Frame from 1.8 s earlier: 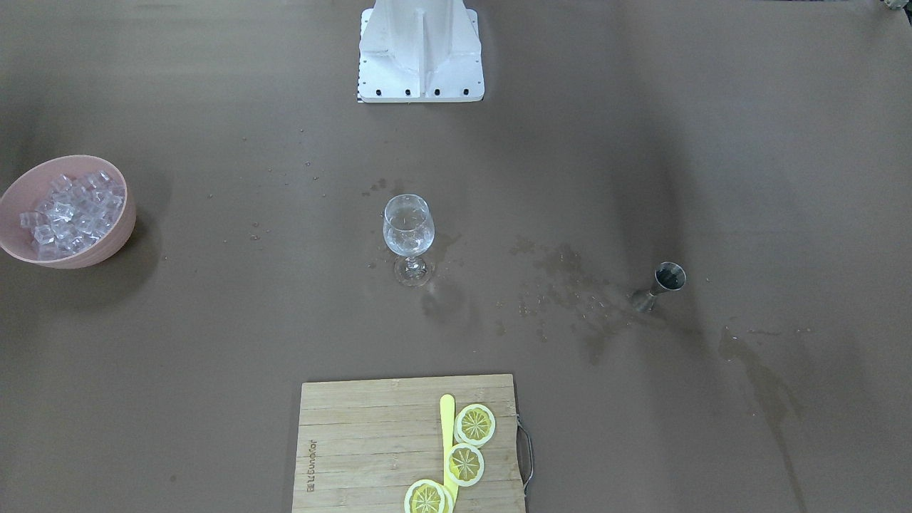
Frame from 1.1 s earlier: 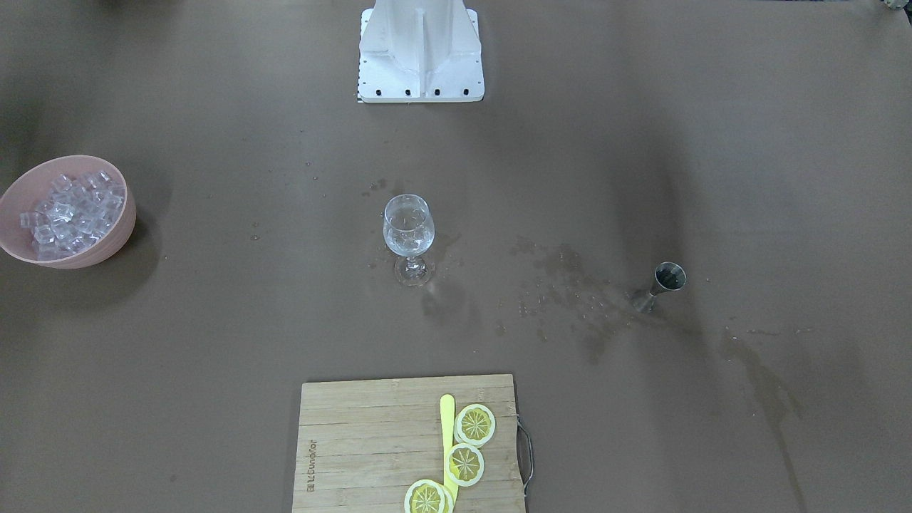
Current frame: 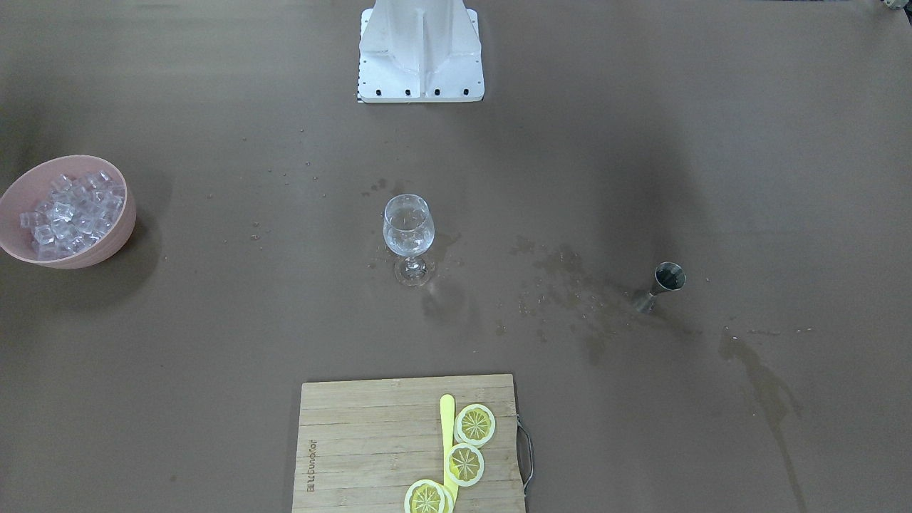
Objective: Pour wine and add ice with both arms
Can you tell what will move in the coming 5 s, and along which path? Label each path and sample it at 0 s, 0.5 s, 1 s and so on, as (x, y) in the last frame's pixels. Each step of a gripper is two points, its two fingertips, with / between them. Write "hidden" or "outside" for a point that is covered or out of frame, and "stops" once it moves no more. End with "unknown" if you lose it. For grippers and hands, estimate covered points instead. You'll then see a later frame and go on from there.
robot's left gripper: outside outside (838, 160)/(780, 160) (746, 148)/(691, 154) (706, 159)/(655, 171) (679, 188)/(634, 203) (667, 216)/(624, 231) (656, 234)/(614, 250) (683, 251)/(641, 271) (675, 266)/(633, 286) (675, 273)/(634, 295)

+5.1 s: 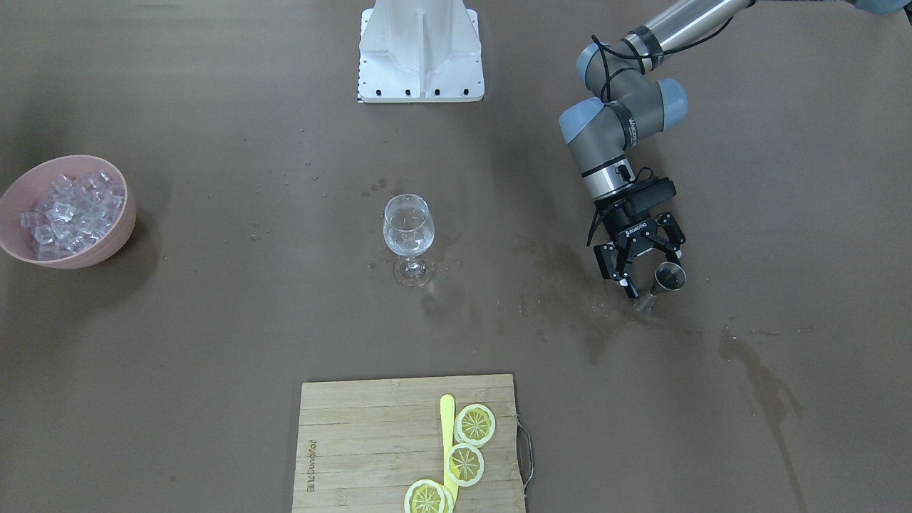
steel jigger: (660, 286) (660, 286) (660, 286) (662, 287) (666, 287) (669, 288) (667, 270) (656, 255) (637, 252) (621, 248) (608, 241)
robot's left gripper: (677, 274)/(635, 296) (681, 279)/(640, 301) (685, 285)/(647, 306) (689, 291)/(655, 311) (679, 302)/(662, 312) (674, 306)/(665, 311) (671, 292)/(661, 297) (664, 282)/(653, 286) (641, 281)/(629, 285) (614, 277)/(603, 278) (612, 275)/(600, 276)

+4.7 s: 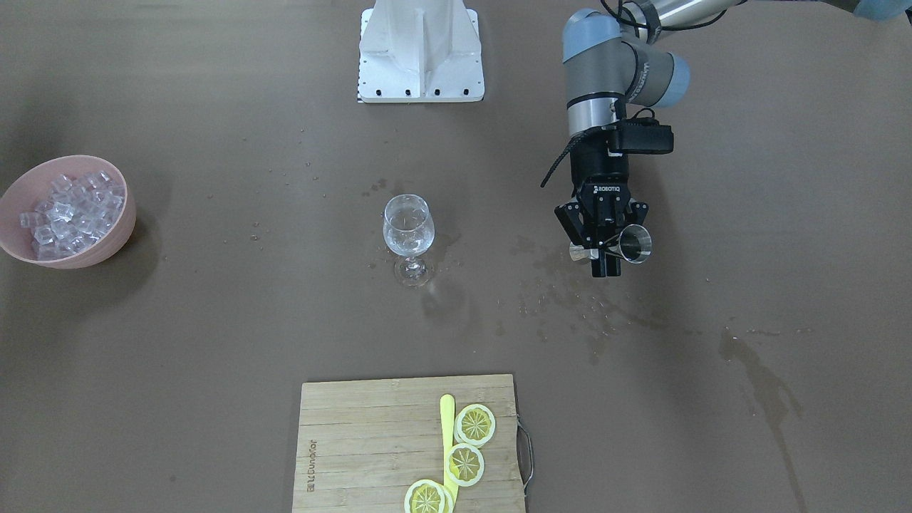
steel jigger: (616, 247) (604, 237) (591, 228) (538, 207) (478, 180) (461, 162) (447, 151) (433, 147) (420, 143) (413, 141) (413, 140)
robot's left gripper: (612, 277)/(600, 277) (612, 274)/(601, 275) (580, 256)/(568, 255) (508, 230)/(495, 226) (469, 213)/(456, 208) (450, 188)/(438, 183) (435, 179)/(423, 174) (427, 171)/(415, 167) (426, 165)/(414, 161) (426, 160)/(414, 156) (426, 157)/(414, 153)

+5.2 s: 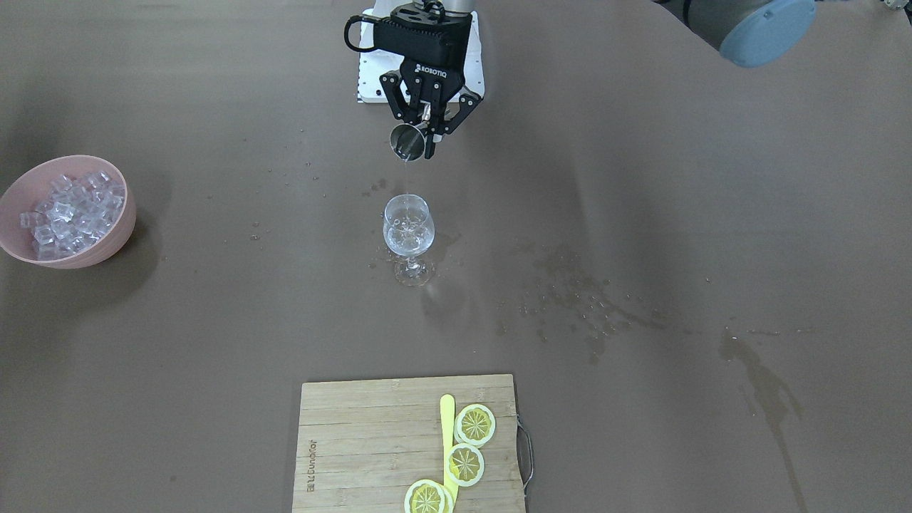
steel jigger: (413, 140) (420, 149) (416, 144) (413, 143) (410, 143) (408, 144) (416, 143) (428, 141) (459, 146) (537, 168) (615, 190)
robot's left gripper: (429, 158)/(417, 154) (437, 167)/(425, 163) (435, 157)/(422, 154) (438, 144)/(426, 141) (444, 150)/(431, 147) (440, 152)/(428, 149) (440, 149)/(428, 147) (447, 152)/(435, 149) (466, 160)/(452, 157) (518, 189)/(503, 185) (599, 219)/(584, 218)

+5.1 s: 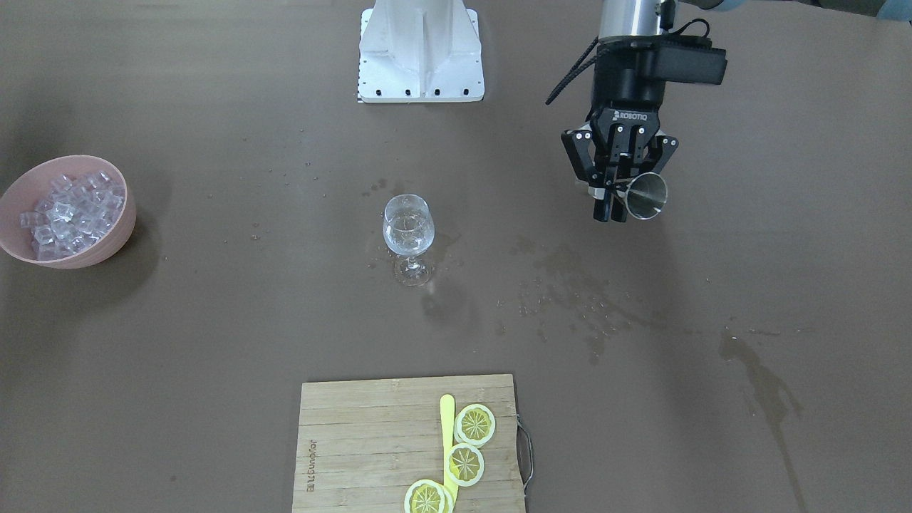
steel jigger: (630, 194) (629, 219) (629, 244) (630, 265) (636, 275) (631, 279) (625, 283) stops
robot's left gripper: (616, 223)/(602, 223) (658, 246)/(646, 248) (637, 270)/(626, 273) (632, 293)/(622, 297) (642, 303)/(632, 307) (644, 307)/(634, 311) (634, 306)/(624, 311) stops

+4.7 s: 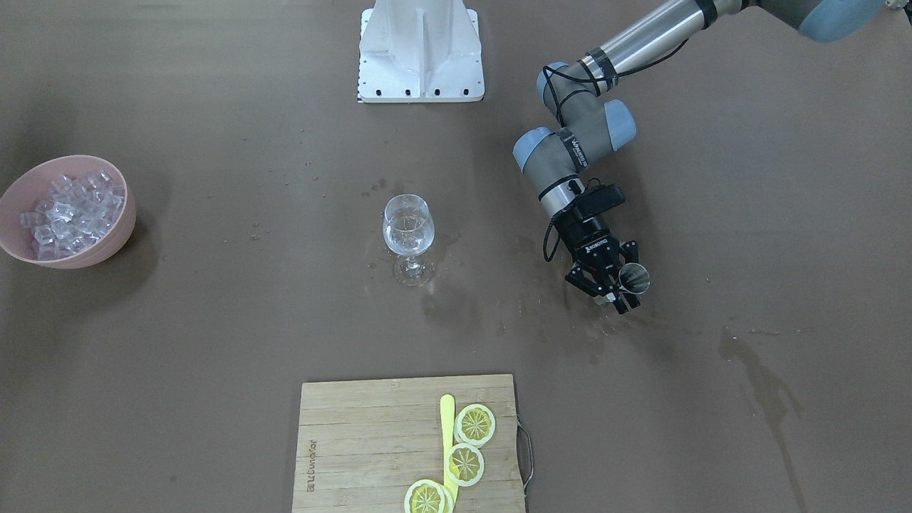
robot's left gripper: (635, 307)/(625, 311) (636, 305)/(623, 312) (636, 303)/(620, 311) (645, 292)/(606, 312) (652, 282)/(608, 304) (656, 271)/(610, 291) (653, 249)/(605, 272) (660, 217)/(603, 241) (700, 213)/(636, 231) (782, 219)/(712, 223) (878, 246)/(802, 245)
robot's right gripper: outside outside outside outside outside outside outside outside outside outside (26, 202)/outside

